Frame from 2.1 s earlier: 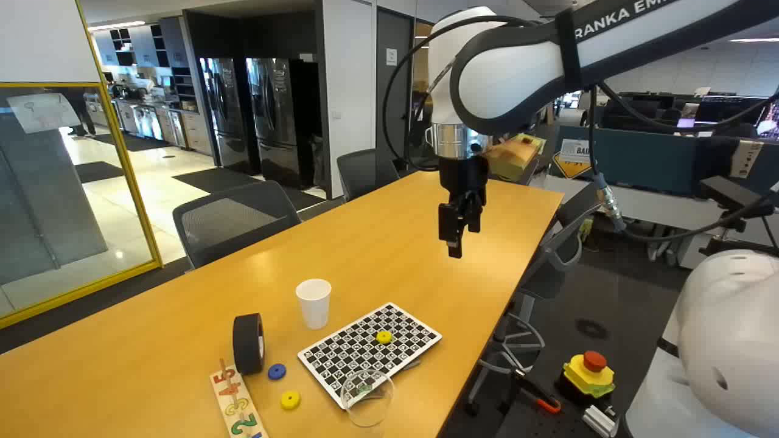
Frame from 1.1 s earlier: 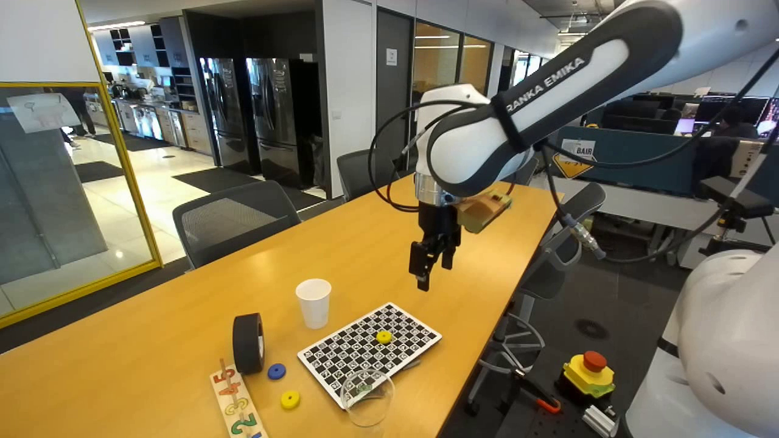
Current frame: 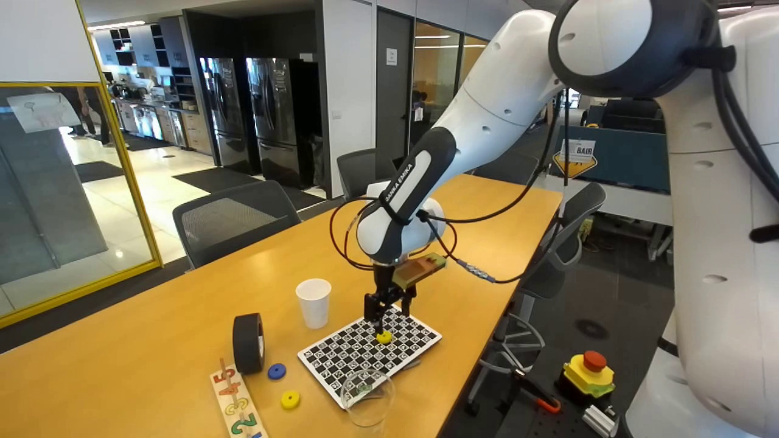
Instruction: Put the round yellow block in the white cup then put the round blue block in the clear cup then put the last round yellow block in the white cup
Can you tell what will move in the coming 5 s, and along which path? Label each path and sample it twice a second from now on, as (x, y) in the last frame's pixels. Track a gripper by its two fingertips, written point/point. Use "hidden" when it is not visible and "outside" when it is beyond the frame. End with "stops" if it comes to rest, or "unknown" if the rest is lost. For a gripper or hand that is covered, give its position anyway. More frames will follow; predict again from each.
round yellow block: (383, 337) (383, 337) (383, 337) (383, 337) (382, 336) (368, 317) (334, 278) (316, 274) (314, 283) (314, 287) hidden
gripper: (405, 316)/(381, 332) (399, 323)/(375, 339) (397, 325)/(373, 341) (394, 328)/(370, 343) (388, 334)/(377, 341) (377, 319)/(365, 325) (337, 270)/(324, 275) (321, 271)/(308, 277) (321, 280)/(308, 285) (325, 277)/(303, 286) (310, 280)/(280, 297)

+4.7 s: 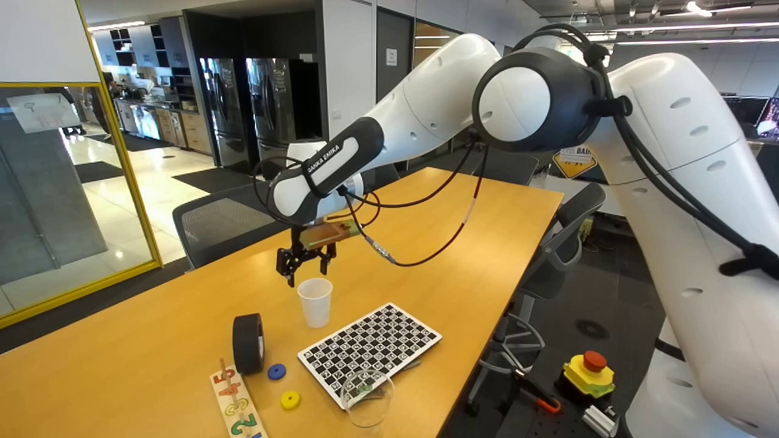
round blue block: (276, 371) (276, 371) (276, 371) (276, 371) (276, 371) (276, 371) (276, 370) (277, 369) (280, 364) (279, 355) (313, 356)
gripper: (323, 273)/(294, 285) (296, 302)/(268, 326) (292, 338)/(278, 371) (288, 342)/(284, 375) (280, 343)/(277, 374) (278, 347)/(274, 378) (279, 350)/(274, 380) (277, 355)/(274, 376) (279, 358)/(276, 371) (279, 348)/(274, 362) (308, 347)/(300, 364)

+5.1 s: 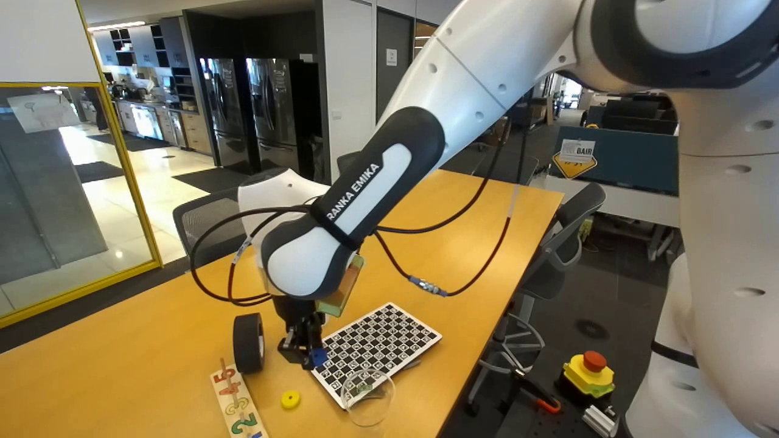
round blue block: (318, 356) (363, 373) (363, 384) (367, 400) (371, 415) (372, 421) stops
gripper: (316, 348)/(308, 365) (362, 364)/(355, 382) (361, 376)/(352, 394) (367, 374)/(353, 399) (359, 349)/(341, 387) (323, 344)/(309, 385) (303, 368)/(301, 409) (289, 378)/(288, 417) (288, 378)/(287, 415) (289, 377)/(288, 414) (287, 386)/(286, 407)

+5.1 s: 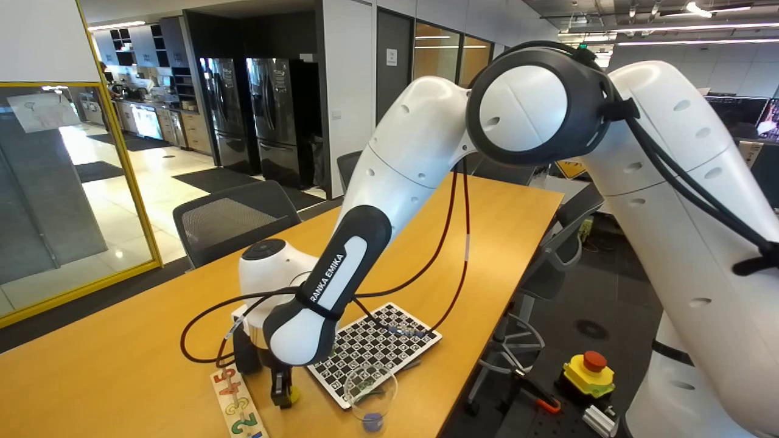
round yellow block: (290, 395) (283, 368) (293, 319) (305, 284) (314, 282) hidden hidden hidden hidden hidden hidden
gripper: (286, 388)/(286, 405) (281, 364)/(279, 380) (282, 299)/(279, 312) (307, 276)/(303, 287) (315, 279)/(311, 289) (316, 274)/(308, 292) (323, 263)/(307, 283) (352, 272)/(327, 293) (413, 279)/(388, 306) (478, 263)/(458, 292) (501, 247)/(482, 274)

